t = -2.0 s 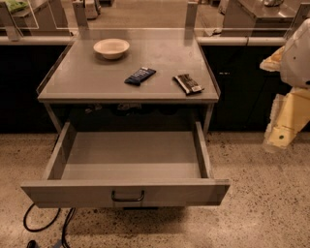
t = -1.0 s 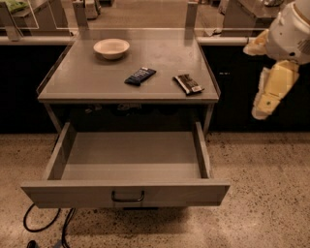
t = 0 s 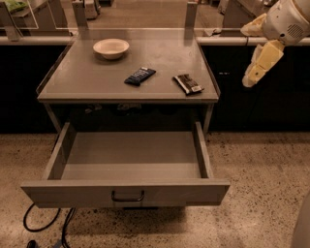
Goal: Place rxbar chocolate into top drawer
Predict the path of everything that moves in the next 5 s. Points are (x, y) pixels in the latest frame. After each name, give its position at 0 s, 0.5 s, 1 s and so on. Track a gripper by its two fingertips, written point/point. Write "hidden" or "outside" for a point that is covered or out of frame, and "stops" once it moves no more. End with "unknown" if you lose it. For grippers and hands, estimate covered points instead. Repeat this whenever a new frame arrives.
robot gripper: (247, 84)/(242, 31) (239, 83)/(233, 28) (221, 76)/(212, 22) (208, 71)/(199, 19) (198, 76)/(189, 28) (191, 96)/(185, 56) (190, 108)/(186, 70) (189, 108)/(185, 70) (186, 106)/(185, 70) (186, 104)/(185, 70) (186, 103)/(186, 71)

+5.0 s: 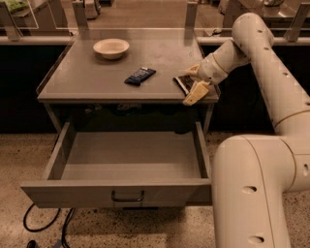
dark brown chocolate rxbar: (188, 85) (188, 86) (188, 87) (190, 89) (211, 81) (214, 78) (212, 81) (204, 94) (192, 123) (183, 141) (180, 143)
robot gripper: (186, 103)/(186, 71) (186, 103)/(186, 72) (186, 103)/(186, 74) (189, 102)/(189, 78) (206, 95)/(211, 72) (210, 92)/(215, 67) (208, 95)/(215, 70) (199, 110)/(207, 82) (186, 137)/(193, 111) (179, 155)/(185, 130) (176, 156)/(182, 132)

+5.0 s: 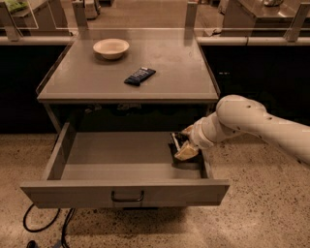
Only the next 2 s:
dark brown chocolate rxbar: (180, 143) (169, 149) (169, 150) (169, 151) (169, 154)
robot gripper: (176, 156)/(182, 132) (166, 163)/(170, 138) (166, 163)/(171, 139) (166, 164)/(170, 139) (166, 167)/(170, 141)

